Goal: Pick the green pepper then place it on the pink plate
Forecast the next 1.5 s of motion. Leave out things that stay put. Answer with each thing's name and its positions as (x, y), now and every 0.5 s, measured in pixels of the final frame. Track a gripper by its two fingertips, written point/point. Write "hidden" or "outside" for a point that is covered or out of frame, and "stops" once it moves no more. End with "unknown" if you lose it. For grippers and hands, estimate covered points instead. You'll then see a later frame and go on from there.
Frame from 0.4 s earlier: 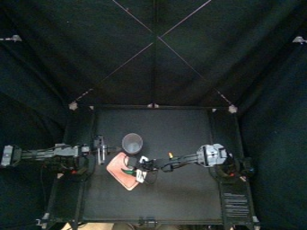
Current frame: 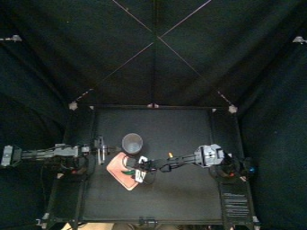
right gripper: (126, 166)/(131, 177) (135, 162)/(136, 174) (148, 161)/(150, 174) (158, 160)/(161, 173)

